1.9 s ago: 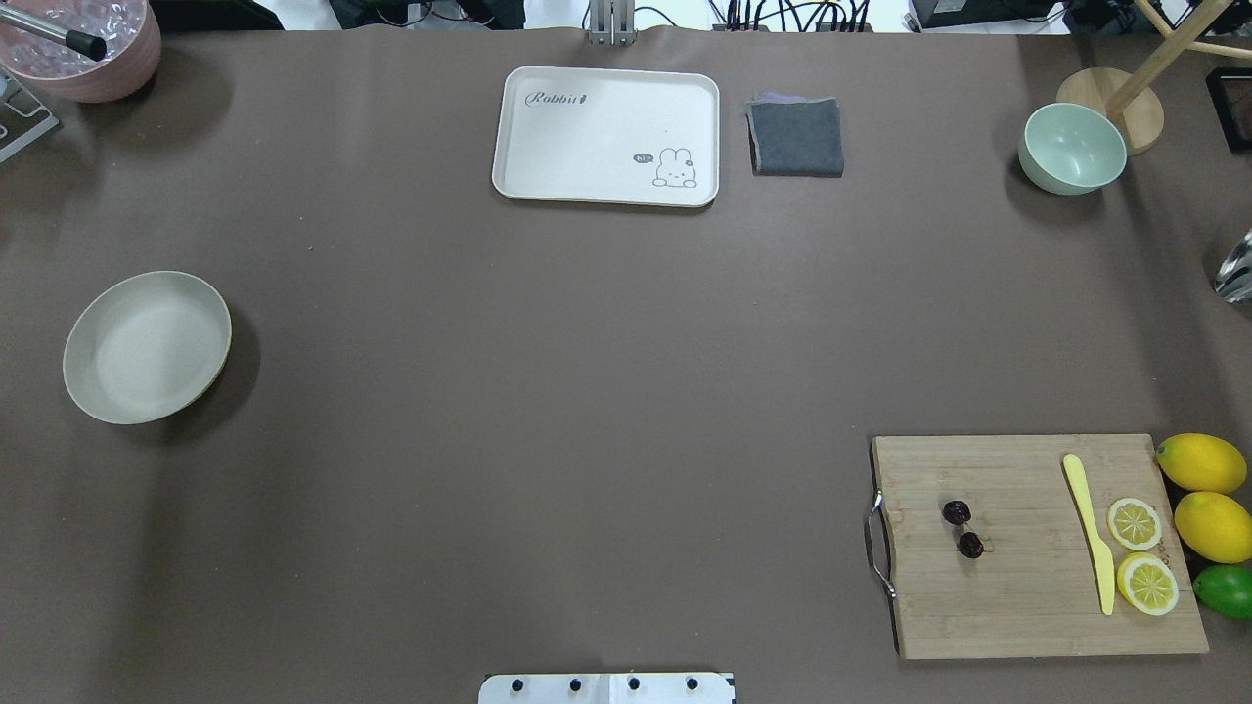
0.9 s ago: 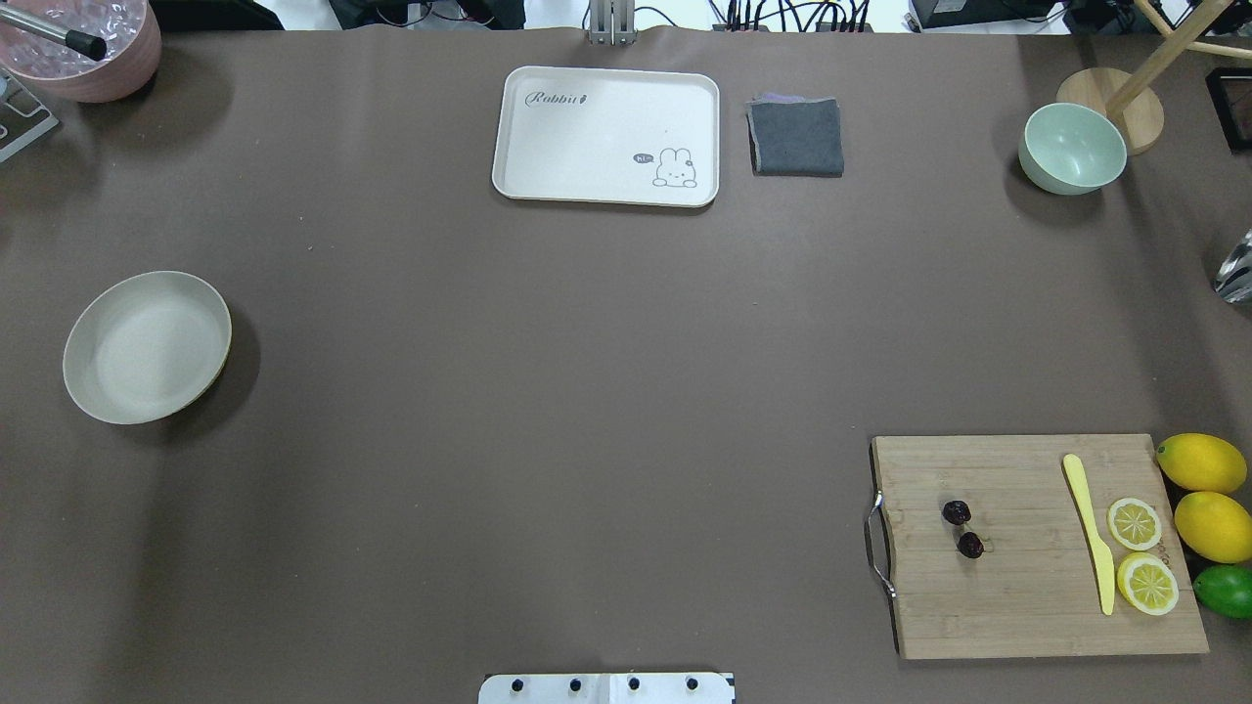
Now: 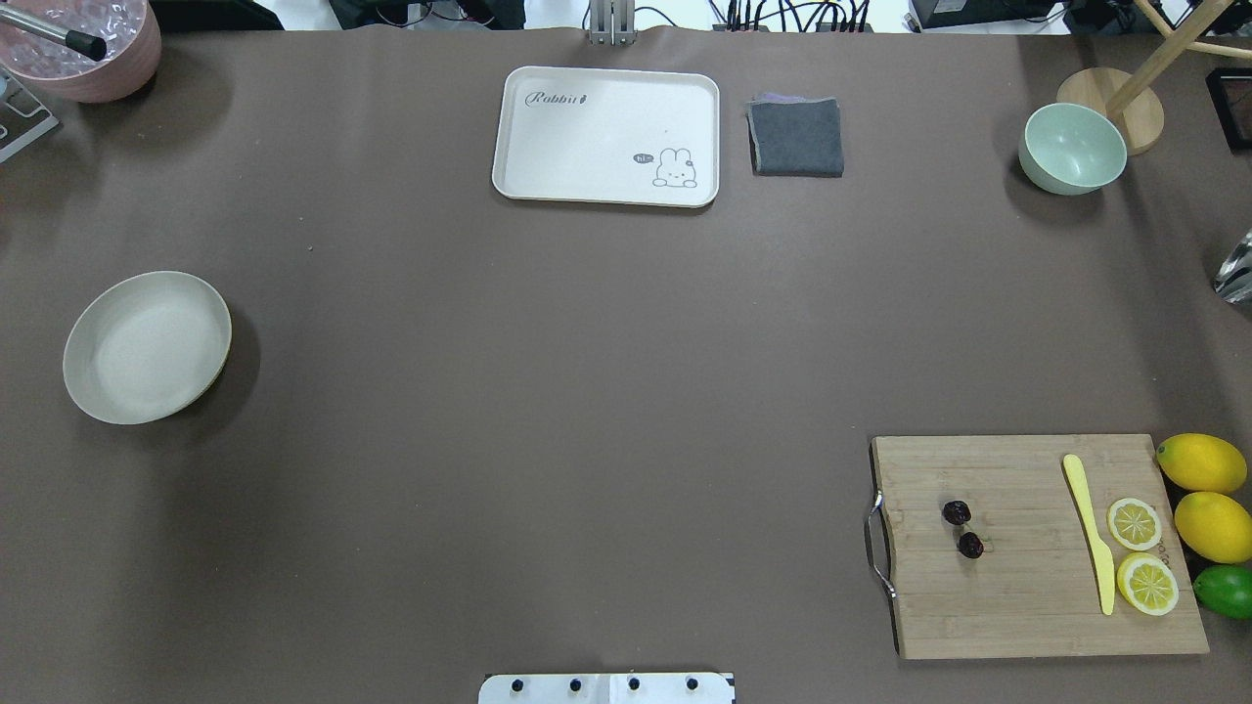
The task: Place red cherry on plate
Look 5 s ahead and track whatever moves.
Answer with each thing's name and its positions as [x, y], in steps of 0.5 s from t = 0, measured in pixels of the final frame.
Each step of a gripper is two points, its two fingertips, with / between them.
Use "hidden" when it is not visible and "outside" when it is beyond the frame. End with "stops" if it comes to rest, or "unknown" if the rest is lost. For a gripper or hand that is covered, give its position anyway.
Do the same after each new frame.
round cream plate: [147, 346] [147, 346] [147, 346] [147, 346] [154, 355] [186, 338] [300, 300] [440, 296] [560, 355] [618, 402] [623, 409]
robot's left gripper: outside/[32, 294] [42, 310]/[97, 322] [55, 323]/[105, 336] [58, 333]/[96, 345] [84, 337]/[87, 338] [121, 323]/[124, 324] [177, 263]/[180, 263] [354, 294]/[357, 293] [490, 357]/[494, 356] [534, 403]/[537, 402] [539, 399]/[546, 398]

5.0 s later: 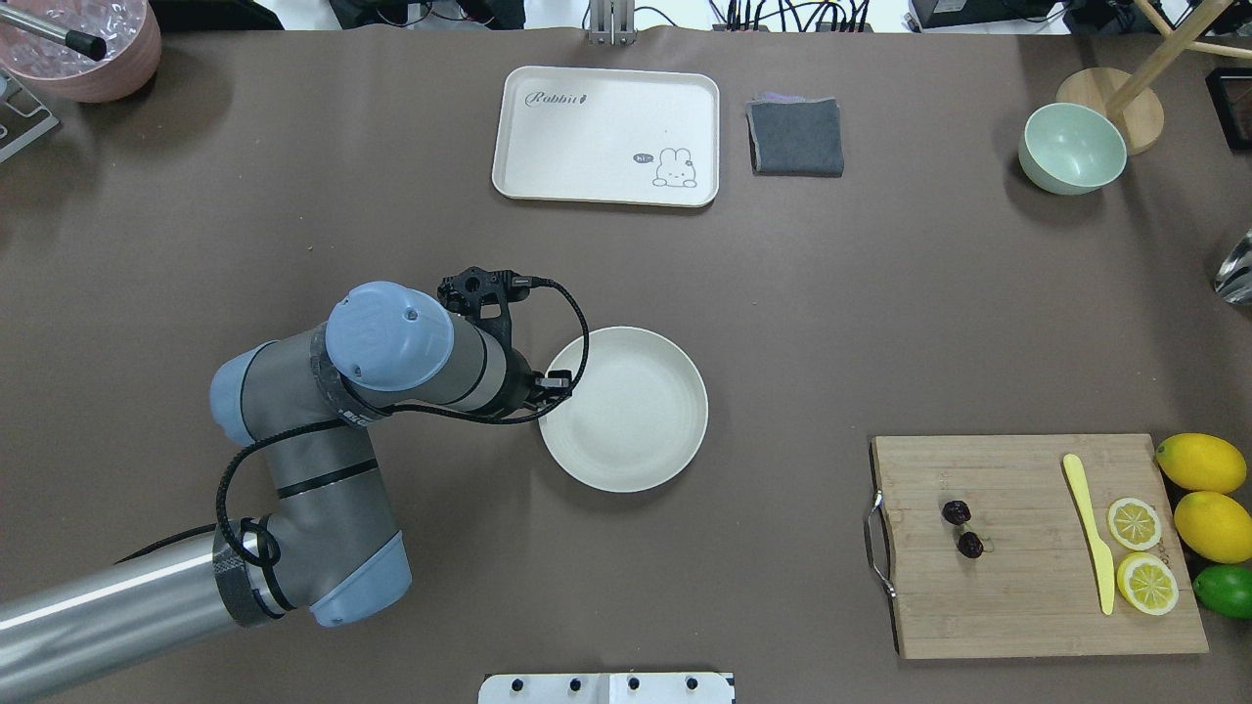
robot's left gripper: [536, 398]/[547, 398] [486, 374]/[547, 370] [342, 313]/[411, 307] [208, 270]/[273, 268] [130, 263]/[191, 264] [131, 249]/[190, 250] [147, 244]/[202, 246] [153, 242]/[207, 244] [157, 237]/[211, 239] stops
robot's right gripper: outside outside outside outside [1222, 334]/outside [1067, 415]/[1153, 413] [988, 475]/[1072, 476] [946, 510]/[1024, 509] [938, 518]/[1006, 519] [948, 526]/[968, 527] [957, 515]/[970, 516]

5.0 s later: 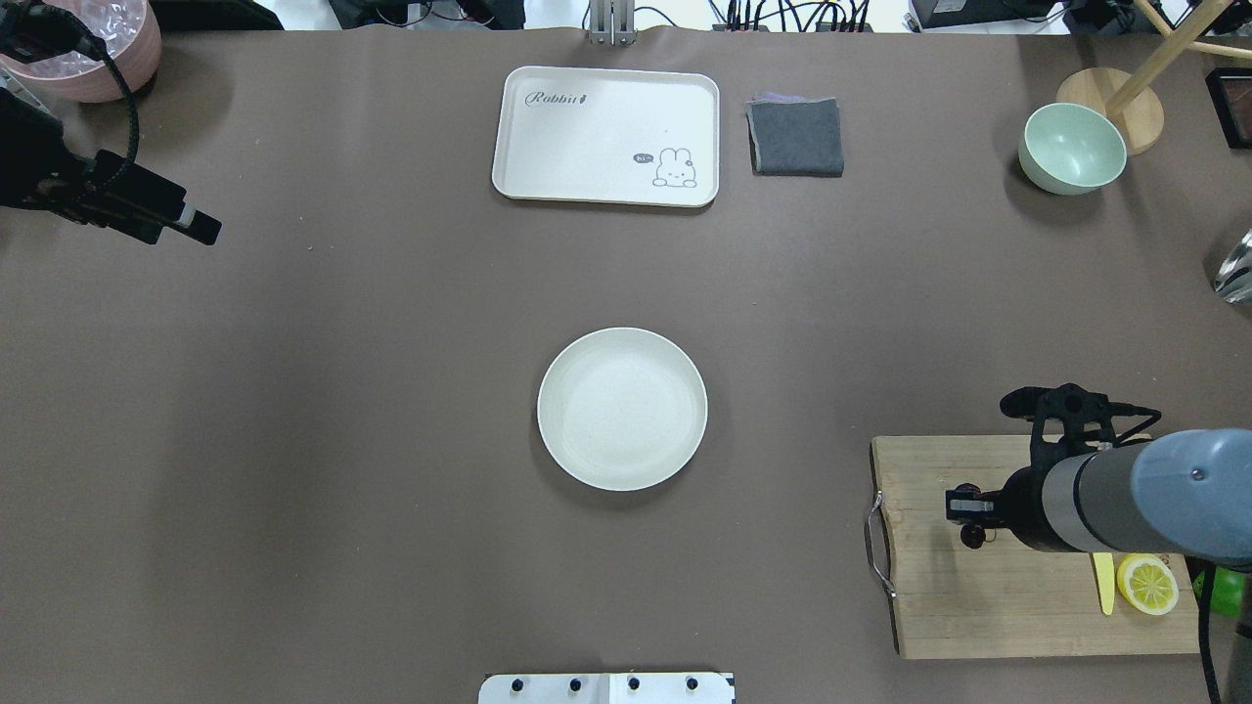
pair of dark red cherries: [970, 516] [1054, 446] [1011, 344] [905, 282] hidden hidden hidden [630, 409] [646, 431] [655, 434] [659, 428]
robot's left gripper: [162, 235]/[216, 236] [166, 231]/[221, 232] [132, 223]/[187, 224] outside/[36, 243] outside outside outside outside stops
robot's right gripper: [960, 512]/[973, 513] [1054, 450]/[1068, 452] [1070, 343]/[1083, 345] [888, 278]/[903, 278] [719, 284]/[732, 282] [625, 306]/[636, 305] [589, 358]/[599, 356] [623, 412]/[633, 409] [638, 438]/[647, 435] [626, 433]/[635, 430] [627, 421]/[640, 418]

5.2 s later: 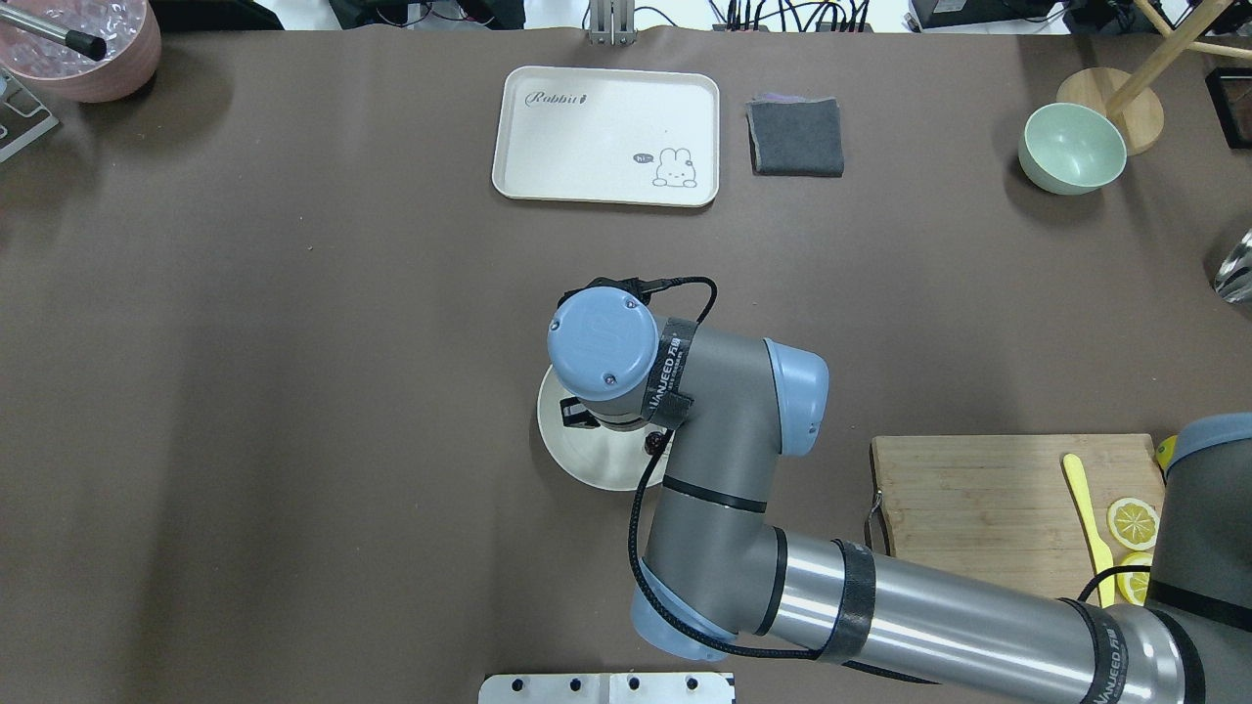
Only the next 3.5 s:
robot's right gripper: [622, 417]/[647, 412] [629, 367]/[703, 352] [885, 255]/[970, 231] [1184, 225]/outside outside outside outside outside

